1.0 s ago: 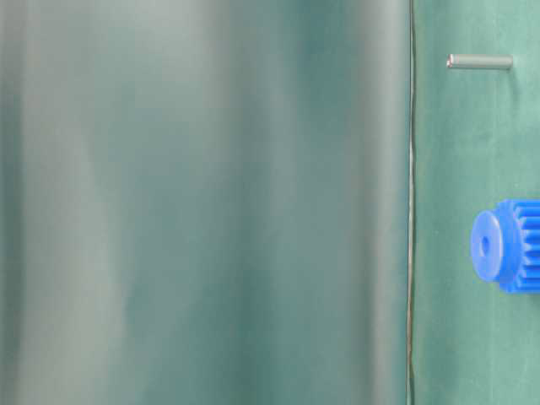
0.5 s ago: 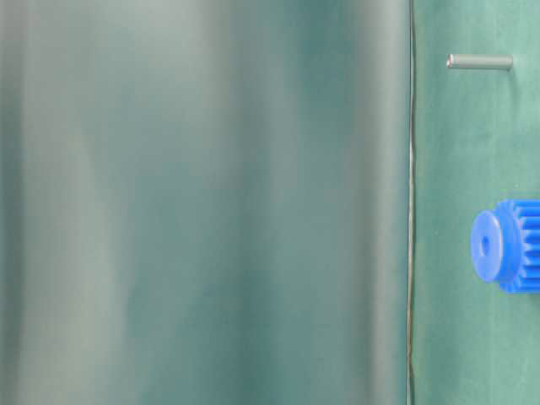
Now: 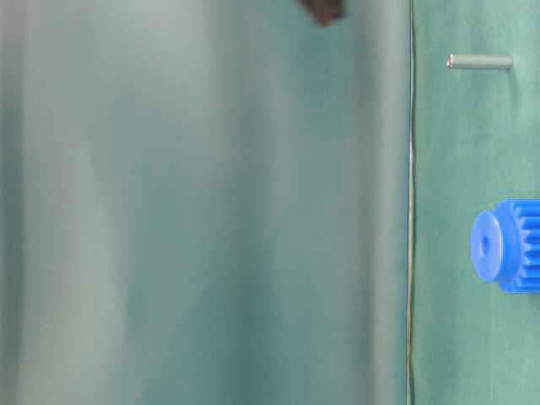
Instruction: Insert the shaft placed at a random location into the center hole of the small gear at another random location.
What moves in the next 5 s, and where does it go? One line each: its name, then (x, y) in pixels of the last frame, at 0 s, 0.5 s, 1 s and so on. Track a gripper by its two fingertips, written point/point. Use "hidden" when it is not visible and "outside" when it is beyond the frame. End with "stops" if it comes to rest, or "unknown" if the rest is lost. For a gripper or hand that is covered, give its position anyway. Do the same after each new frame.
silver metal shaft: (479, 62) (479, 62) (479, 62) (478, 62) (417, 67) (399, 82) (409, 164) (417, 227) (433, 243) (447, 244) (411, 247)
black robot gripper: (325, 25)/(335, 19) (428, 57)/(409, 53) (464, 78)/(446, 71) (461, 78)/(454, 74) (399, 82)/(395, 79) (381, 97)/(377, 95) (389, 180)/(385, 177) (397, 244)/(392, 239) (412, 261)/(407, 257) (427, 263)/(422, 259) (390, 266)/(386, 262)

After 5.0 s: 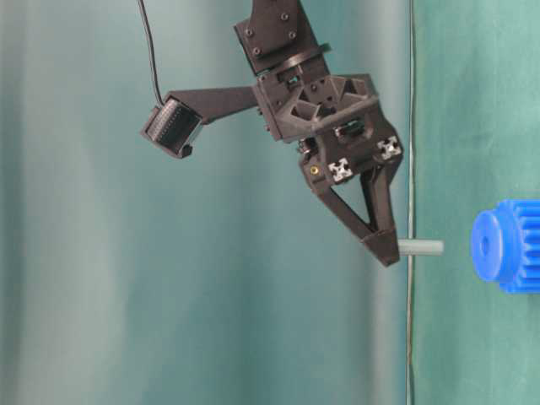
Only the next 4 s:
silver metal shaft: (410, 247) (445, 246) (480, 246) hidden hidden hidden hidden hidden (505, 246)
black robot gripper: (389, 266)/(385, 262) (424, 265)/(419, 260) (459, 264)/(454, 259) (478, 265)/(472, 260) (480, 266)/(469, 258) (473, 258)/(453, 247) (448, 238)/(427, 227) (424, 218)/(401, 207) (409, 207)/(386, 195)

